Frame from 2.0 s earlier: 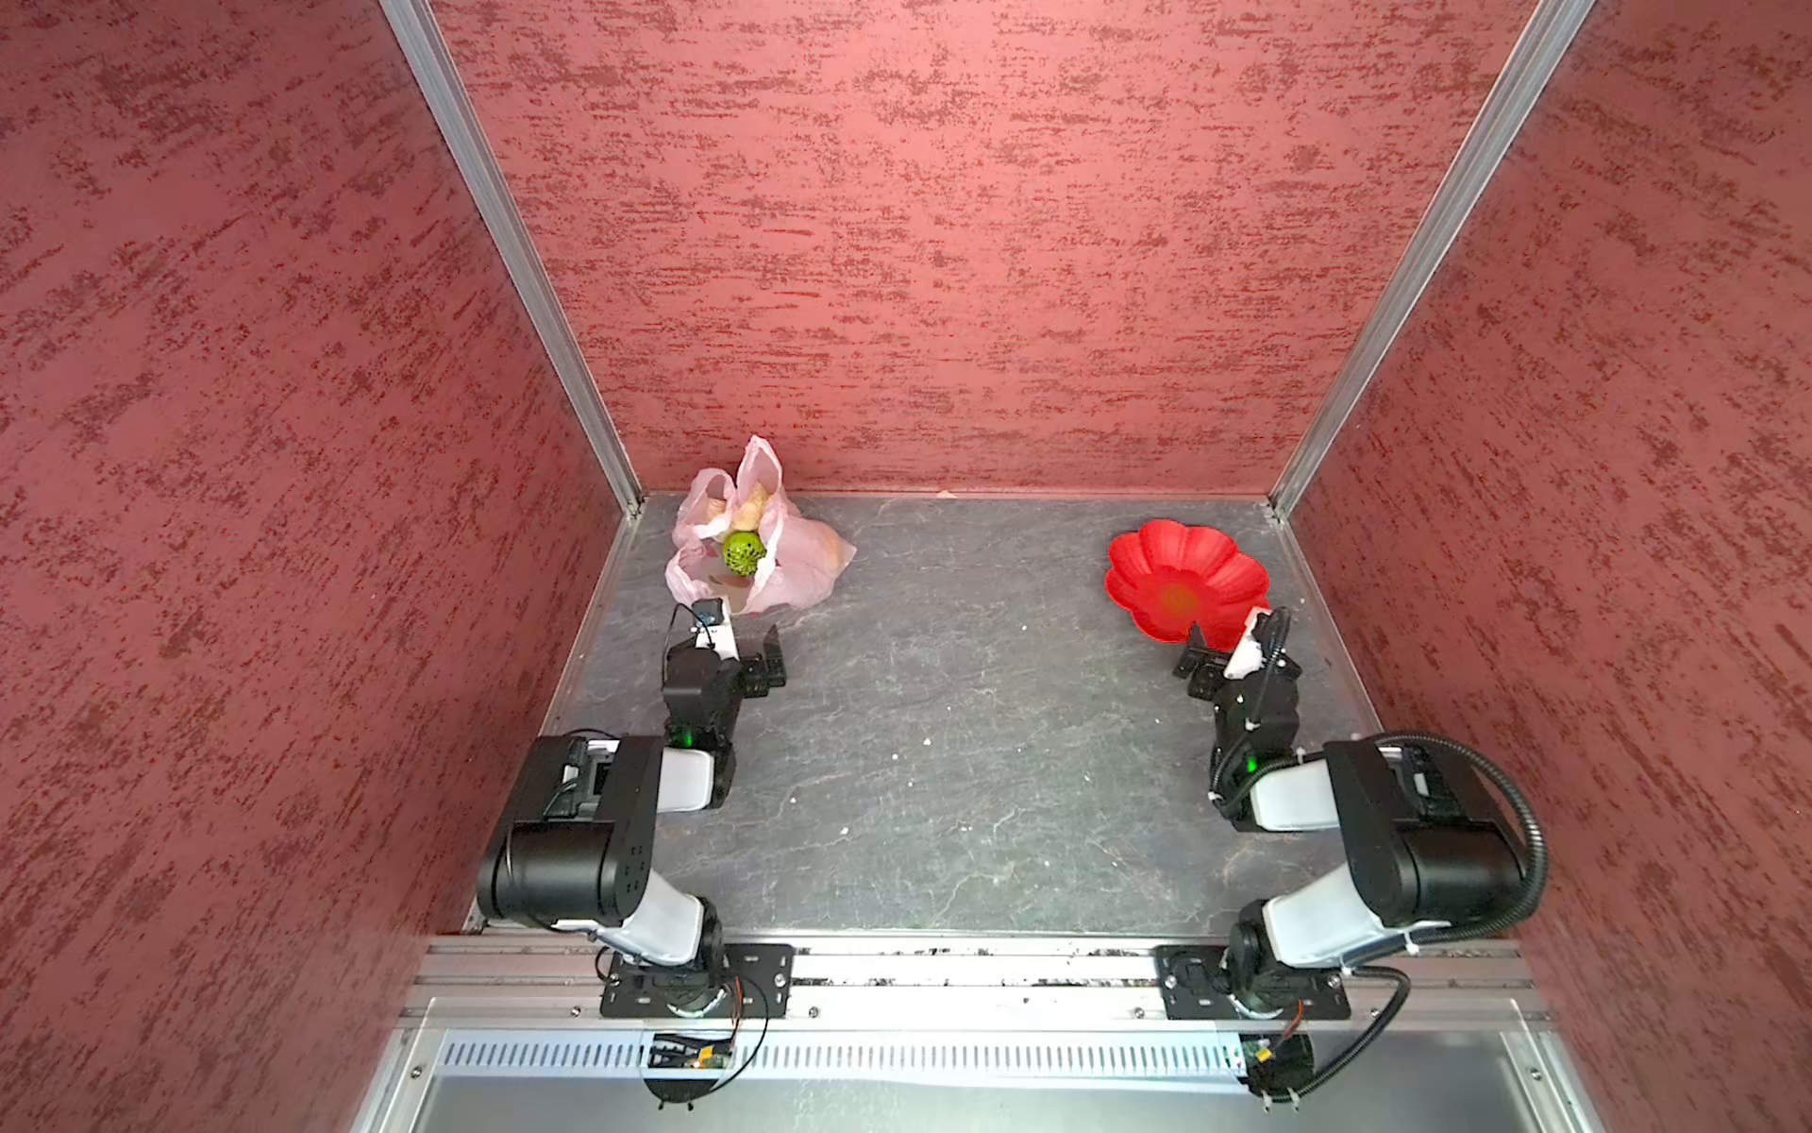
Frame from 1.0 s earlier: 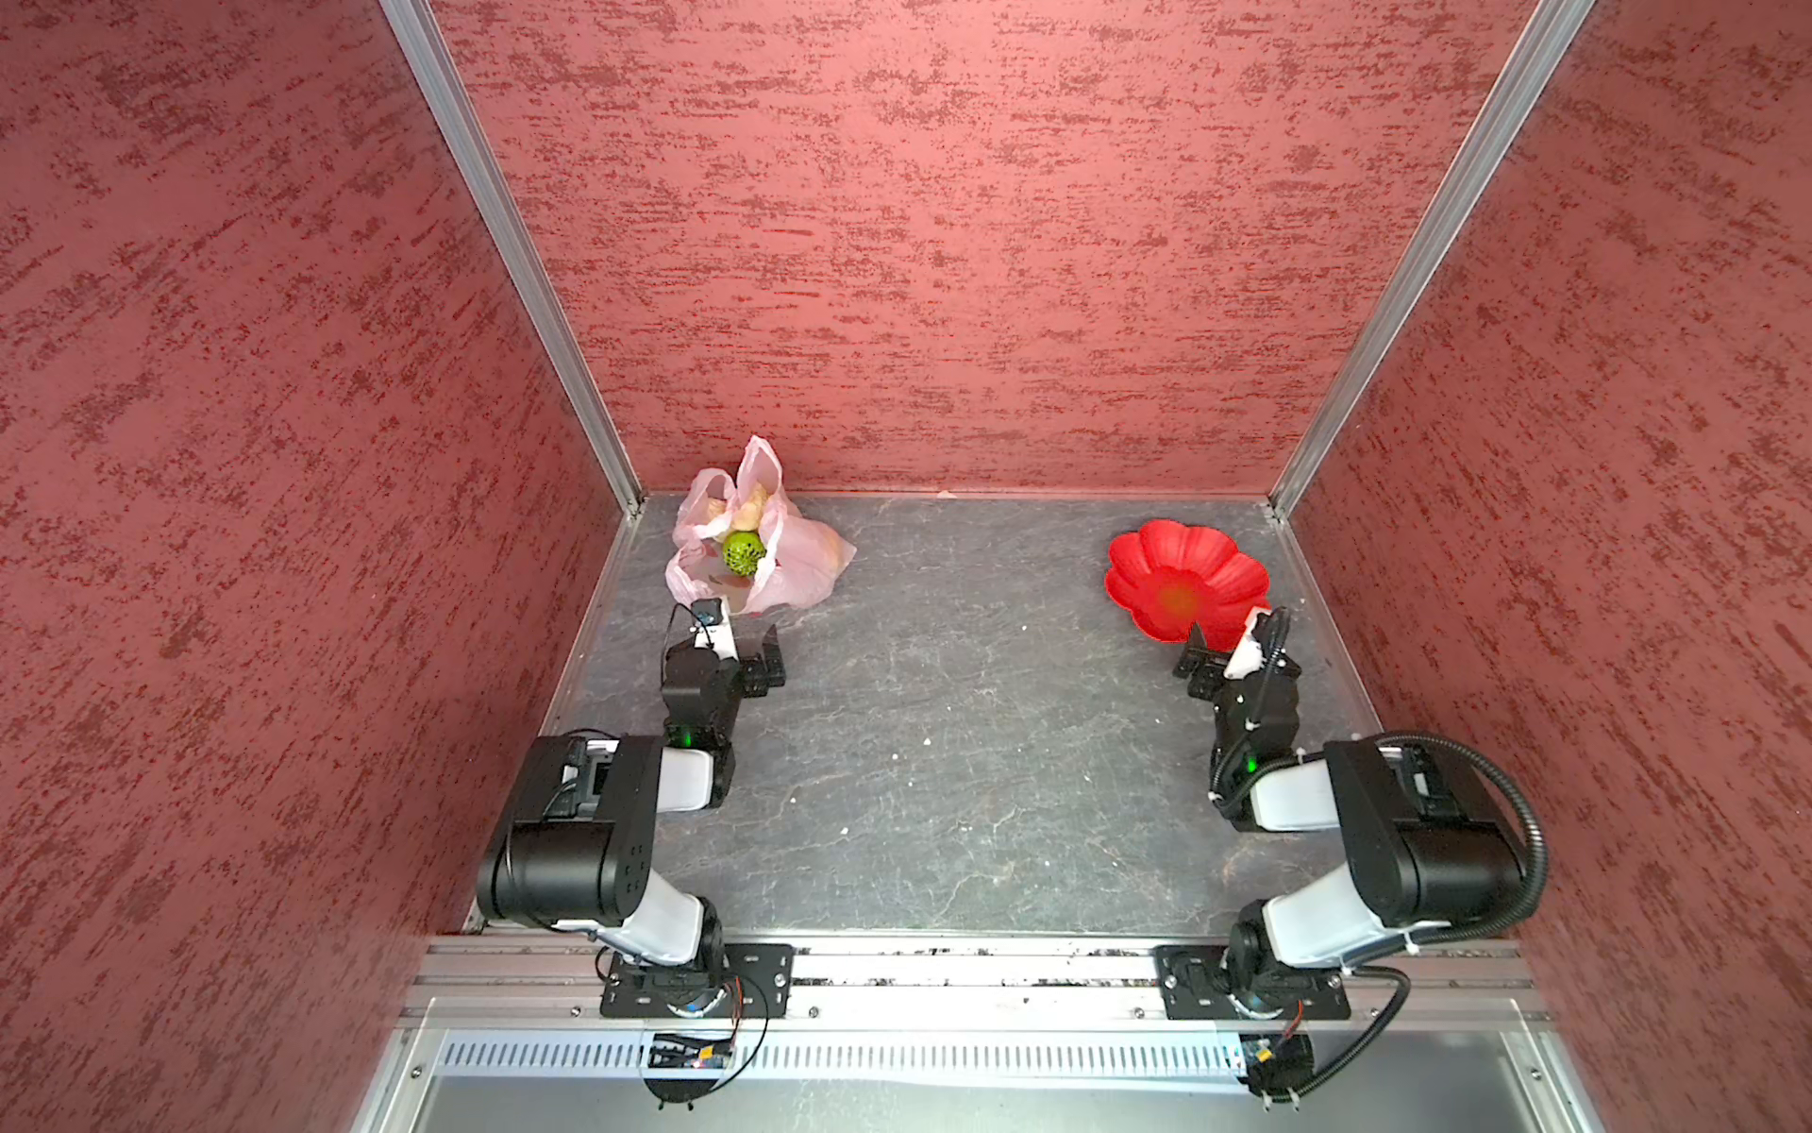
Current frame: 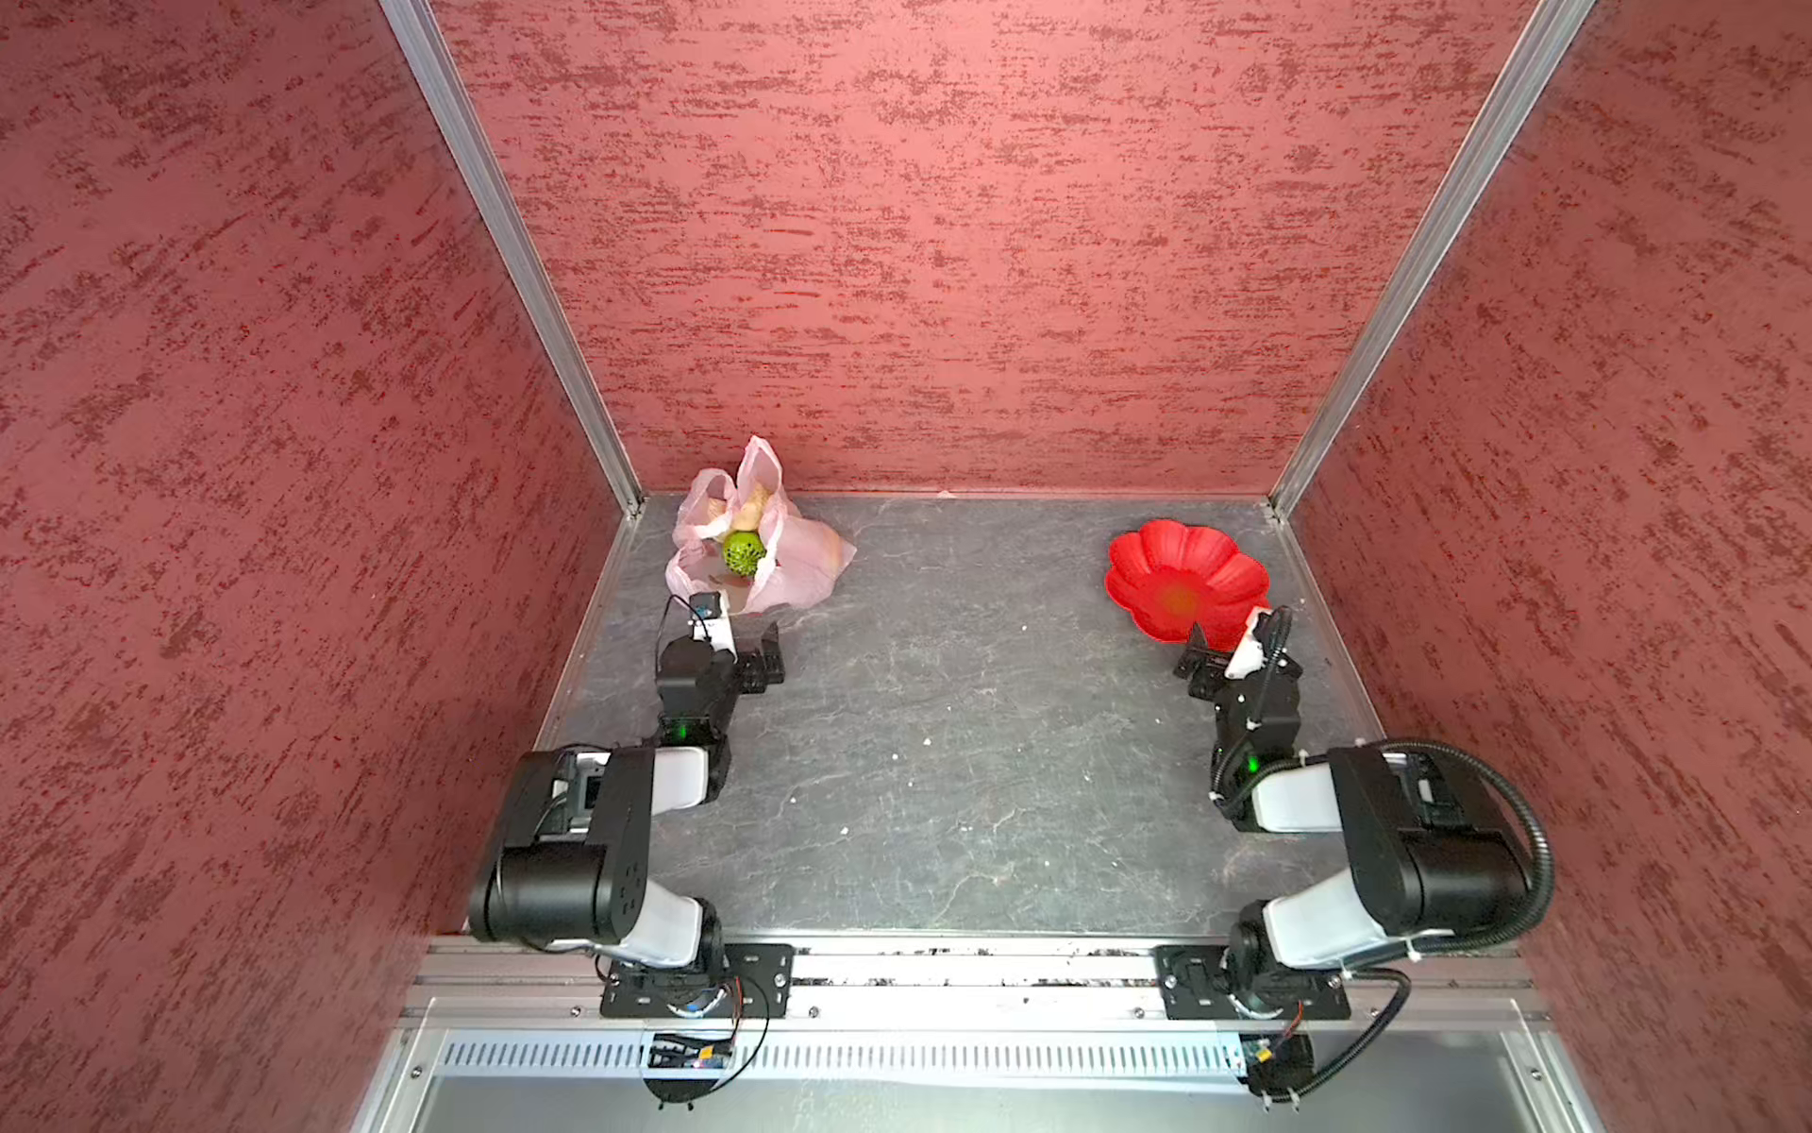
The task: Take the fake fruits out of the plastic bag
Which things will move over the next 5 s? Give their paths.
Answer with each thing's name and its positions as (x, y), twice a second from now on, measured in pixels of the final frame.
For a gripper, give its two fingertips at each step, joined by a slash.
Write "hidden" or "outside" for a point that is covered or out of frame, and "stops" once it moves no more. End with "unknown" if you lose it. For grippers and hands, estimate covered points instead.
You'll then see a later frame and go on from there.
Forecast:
red flower-shaped bowl: (1183, 583) (1183, 583) (1185, 583) (1186, 583) (1188, 583) (1195, 583) (1203, 595) (1118, 694) (1121, 745) stops
robot's left gripper: (706, 627)/(772, 623) (653, 623)/(711, 588) (662, 643)/(730, 607) (665, 657)/(738, 623) (670, 655)/(743, 621) (669, 651)/(743, 617) (661, 649)/(736, 615) (670, 642)/(745, 612) (664, 639)/(741, 611) (667, 642)/(743, 614) (641, 610)/(723, 580)
robot's right gripper: (1198, 626)/(1267, 643) (1267, 556)/(1339, 594) (1173, 574)/(1226, 585) (1117, 600)/(1155, 597) (1121, 616)/(1148, 611) (1135, 619)/(1147, 615) (1142, 619)/(1145, 618) (1059, 728)/(1061, 727) (1055, 778)/(1059, 777) (1039, 788)/(1068, 779) (985, 730)/(1033, 715)

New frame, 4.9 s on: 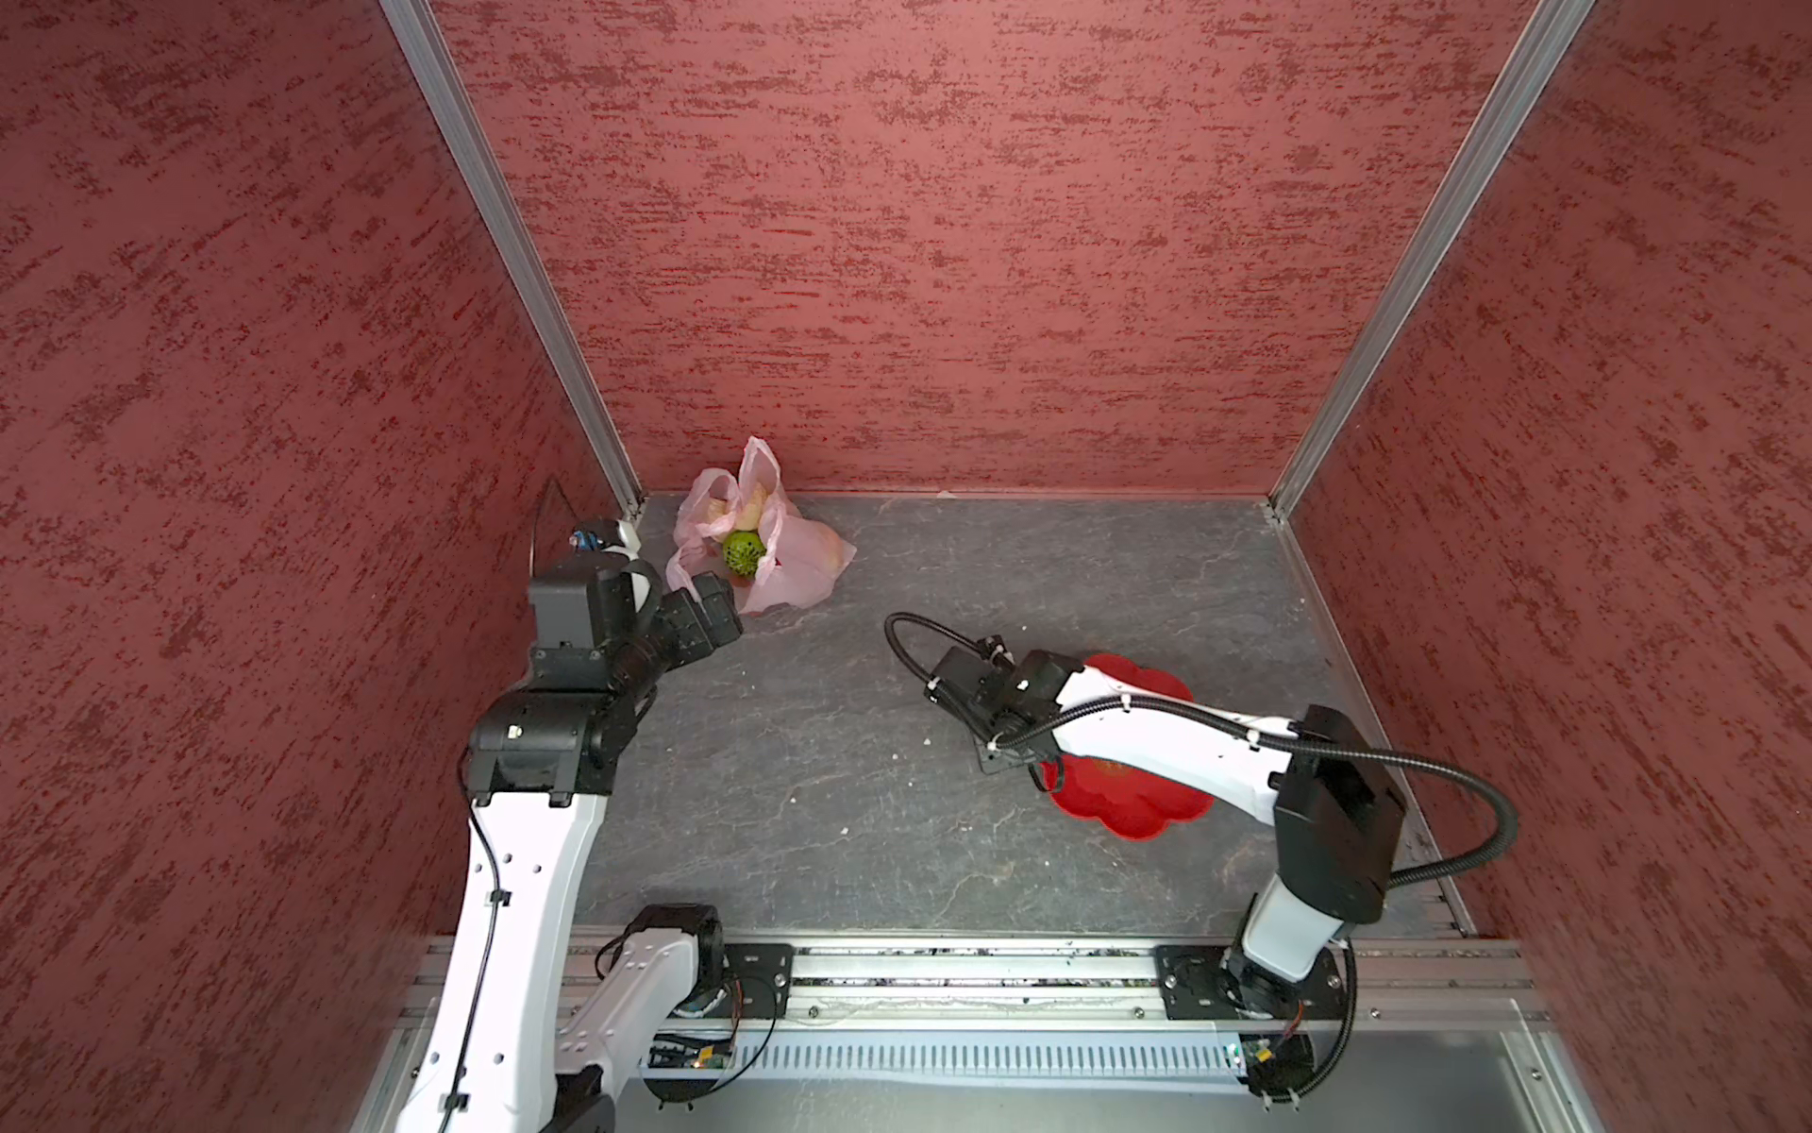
pink plastic bag: (756, 541) (756, 541) (759, 538) (782, 539) (805, 540) (815, 566) (801, 600) (798, 620) (797, 623) (791, 630) (806, 639)
bumpy green fruit: (742, 550) (742, 550) (742, 550) (753, 568) (764, 587) (773, 632) (775, 656) (776, 671) (776, 671) (776, 671) hidden
red apple: hidden hidden hidden hidden hidden (813, 606) (816, 627) (818, 640) (818, 642) (818, 645) (837, 656)
yellow banana: hidden hidden hidden hidden hidden (818, 578) (820, 597) (821, 609) (821, 611) (821, 612) (841, 623)
beige pear: (750, 513) (750, 513) (747, 504) (749, 533) (750, 561) (745, 609) (746, 630) (747, 643) (747, 645) (747, 646) (764, 656)
robot's left gripper: (647, 616)/(727, 586) (624, 607)/(710, 581) (664, 532)/(723, 517) (686, 504)/(707, 498) (697, 533)/(698, 533) (735, 646)/(736, 646) (724, 715)/(725, 715) (721, 718)/(722, 717) (719, 720)/(719, 720) (709, 731)/(710, 731) (676, 713)/(729, 686)
robot's right gripper: (995, 747)/(1041, 731) (913, 640)/(961, 633) (877, 607)/(923, 602) (877, 609)/(921, 604) (869, 607)/(909, 603) (890, 600)/(936, 592) (865, 571)/(911, 554) (913, 602)/(965, 588) (893, 617)/(946, 605) (872, 612)/(918, 599) (874, 597)/(876, 596)

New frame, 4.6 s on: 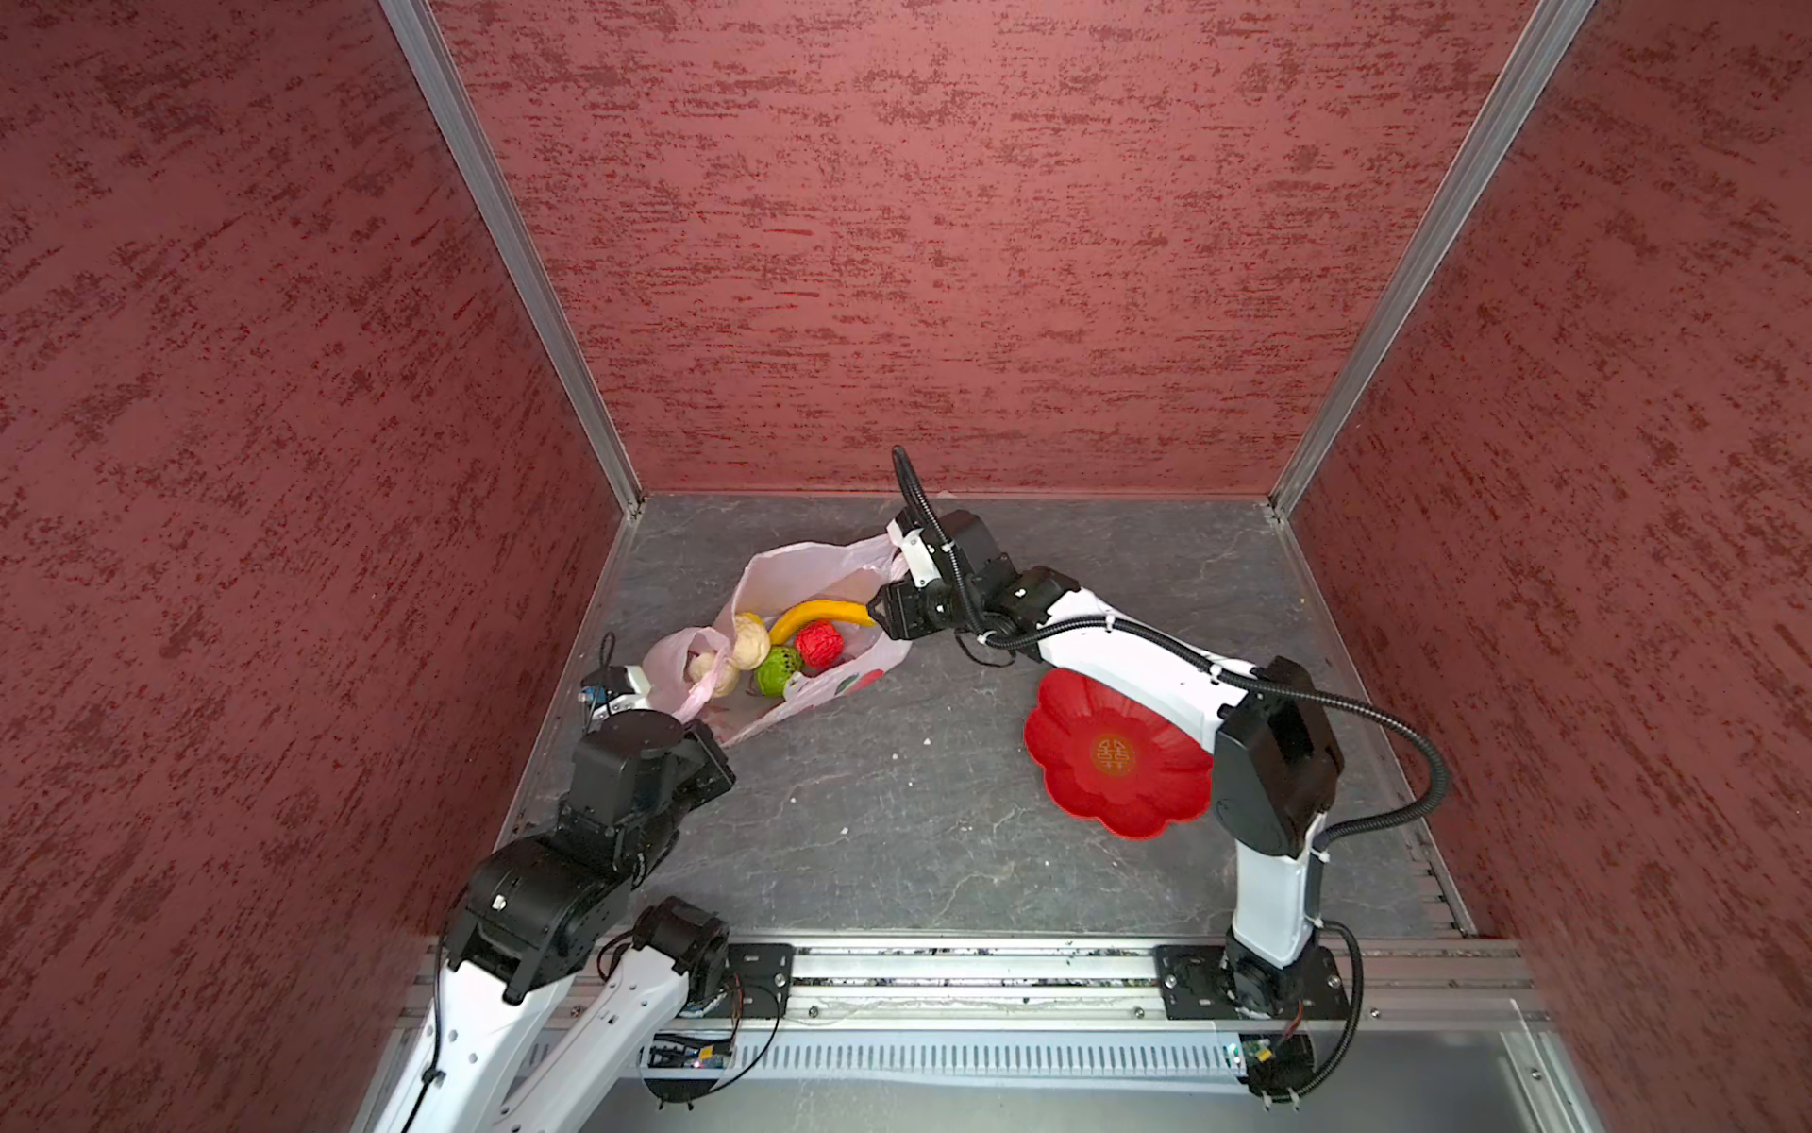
pink plastic bag: (790, 632) (810, 641) (830, 651) (844, 671) (852, 677) (847, 677) (855, 717) (849, 722) (849, 727) stops
bumpy green fruit: (776, 671) hidden hidden hidden (858, 719) (861, 719) (864, 739) (864, 745) (864, 745) (861, 747) hidden
red apple: (818, 646) (842, 659) (865, 672) (889, 697) (892, 700) (897, 702) (900, 708) (900, 708) (900, 710) (903, 731) hidden
yellow banana: (821, 612) (846, 626) (871, 640) (892, 663) (892, 668) (892, 671) (897, 680) (886, 683) (886, 683) hidden hidden
yellow lemon: (747, 626) (775, 640) (802, 654) (827, 671) (827, 677) (827, 674) (824, 674) (824, 674) (824, 674) (824, 674) (832, 688)
beige pear: (747, 646) (768, 659) (788, 672) (804, 685) (810, 700) (810, 697) (815, 719) stops
robot's left gripper: (706, 731)/(710, 729) (668, 703)/(734, 671) (683, 682)/(764, 653) (699, 717)/(776, 692) (694, 705)/(779, 693) (732, 687)/(753, 686) (731, 757)/(732, 756) (739, 746)/(740, 745) (744, 750)/(745, 749) (739, 756)/(740, 755) (744, 786)/(746, 786)
robot's right gripper: (870, 607)/(905, 597) (876, 597)/(877, 597) (899, 606)/(900, 605) (930, 659)/(930, 659) (932, 659)/(933, 659) (928, 660)/(934, 658) (961, 688)/(1000, 675) (1004, 641)/(1053, 625) (896, 624)/(920, 612) (829, 709)/(846, 700) (839, 749)/(854, 741)

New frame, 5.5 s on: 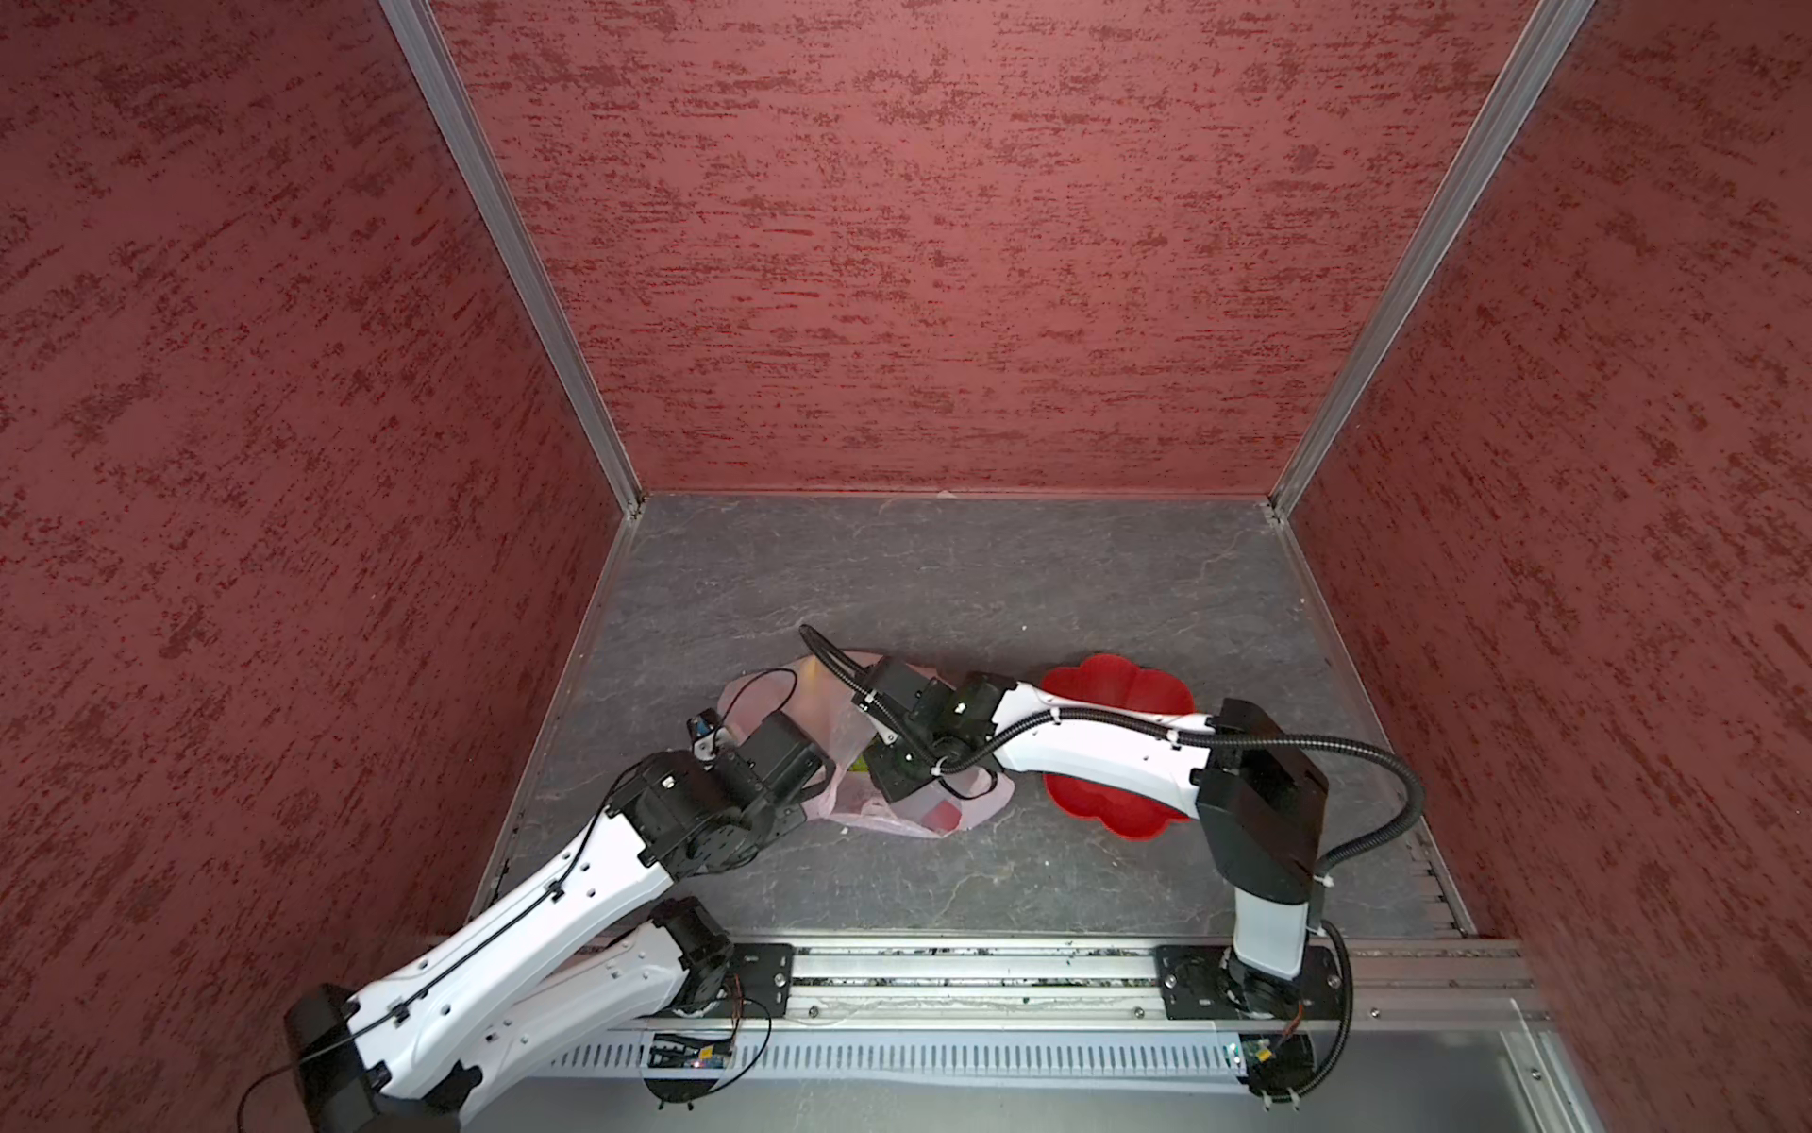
bumpy green fruit: (864, 756) (861, 742) (858, 745) hidden hidden hidden hidden hidden hidden hidden (892, 640)
robot's left gripper: (766, 814)/(767, 814) (750, 824)/(751, 823) (745, 840)/(746, 840) (748, 840)/(749, 840) (750, 842)/(751, 841) (749, 843)/(750, 842) (751, 841)/(751, 840) (751, 829)/(752, 828) (750, 792)/(751, 791) (748, 760)/(750, 760) (754, 751)/(756, 750)
robot's right gripper: (876, 779)/(895, 768) (859, 710)/(897, 694) (835, 738)/(876, 716) (837, 755)/(881, 731) (832, 758)/(877, 733) (833, 758)/(877, 734) (837, 759)/(874, 738) (839, 757)/(876, 737) (832, 732)/(870, 709) (843, 730)/(880, 704) (875, 651)/(915, 627)

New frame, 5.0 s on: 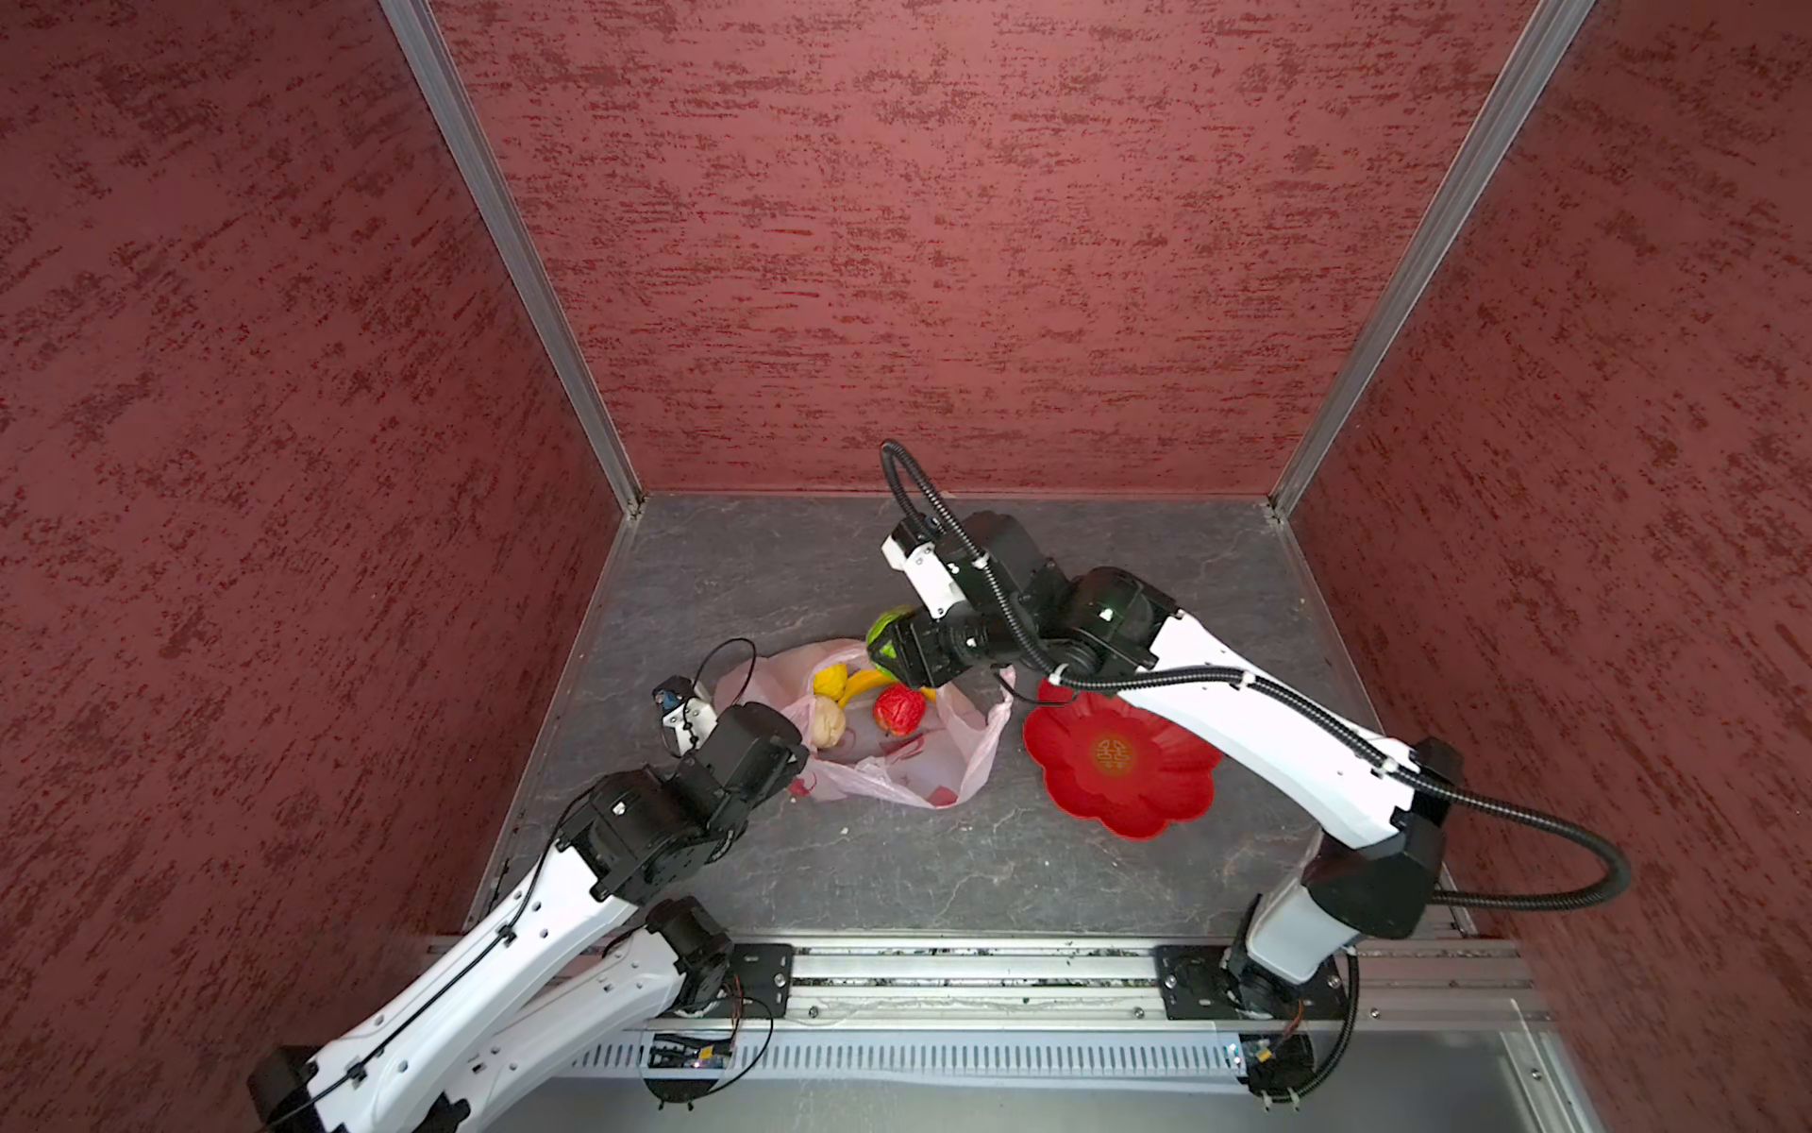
bumpy green fruit: (892, 640) (1070, 595) (1139, 708) (1152, 748) (1150, 750) (1150, 750) (1152, 748) hidden hidden hidden hidden
robot's left gripper: (754, 751)/(756, 750) (754, 745)/(755, 744) (760, 743)/(761, 742) (761, 742)/(762, 742) (761, 745)/(762, 744) (761, 745)/(762, 744) (761, 748)/(763, 747) (769, 777)/(770, 776) (766, 772)/(766, 772) (761, 780)/(762, 779) (765, 793)/(766, 792)
robot's right gripper: (875, 651)/(915, 627) (1050, 592)/(1095, 588) (1120, 698)/(1164, 707) (1131, 734)/(1174, 746) (1129, 739)/(1171, 750) (1124, 738)/(1183, 752) (1128, 631)/(1180, 637) (909, 638)/(952, 613) (856, 731)/(884, 709) (875, 731)/(909, 715) (873, 721)/(921, 704)

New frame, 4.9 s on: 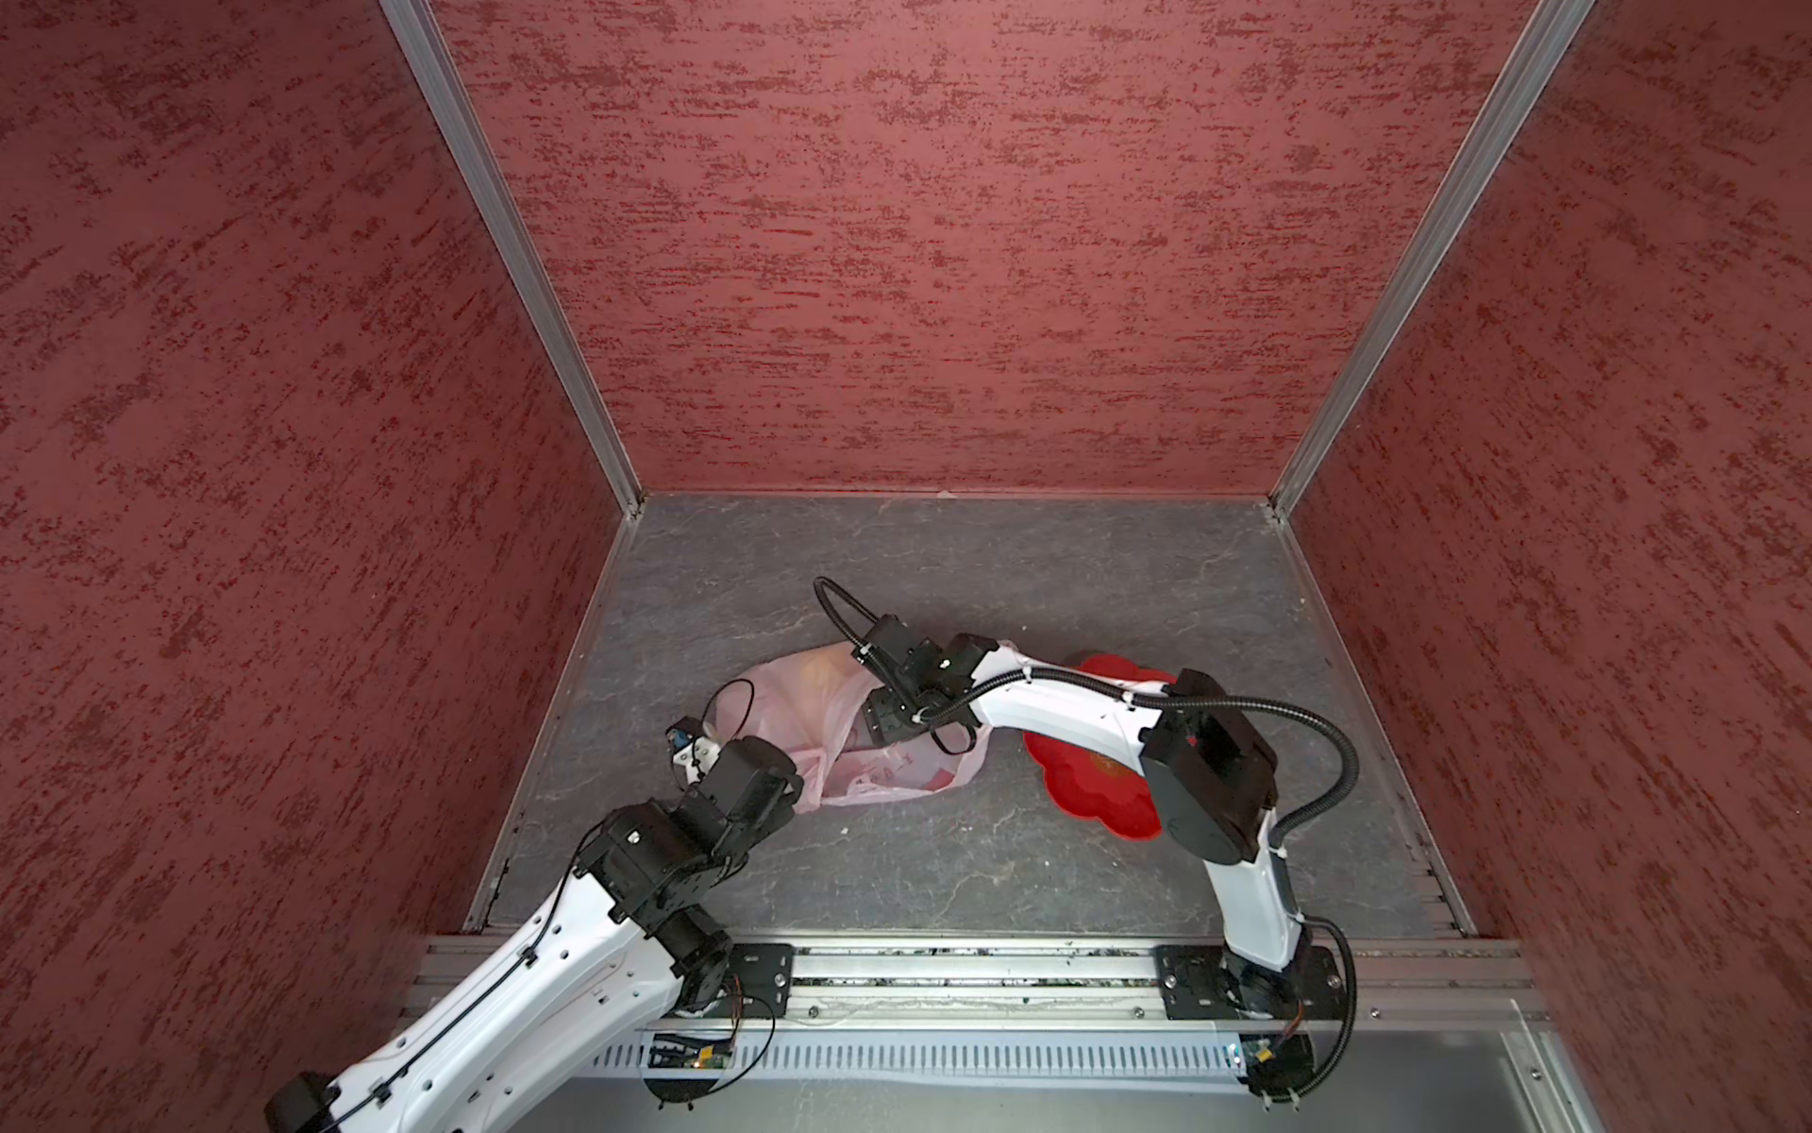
red apple: hidden hidden hidden hidden (878, 711) (880, 681) (939, 604) (1104, 561) (1104, 660) (1096, 694) (1096, 702)
robot's left gripper: (762, 795)/(763, 794) (771, 792)/(771, 791) (768, 791)/(769, 790) (770, 786)/(771, 785) (773, 764)/(774, 764) stops
robot's right gripper: (875, 722)/(922, 705) (872, 699)/(924, 688) (883, 680)/(926, 676) (881, 687)/(921, 680) (862, 705)/(901, 690) (866, 690)/(906, 673) (909, 606)/(952, 589) (1086, 559)/(1134, 555) (1089, 658)/(1132, 657) (1078, 698)/(1118, 698) (1081, 709)/(1122, 709)

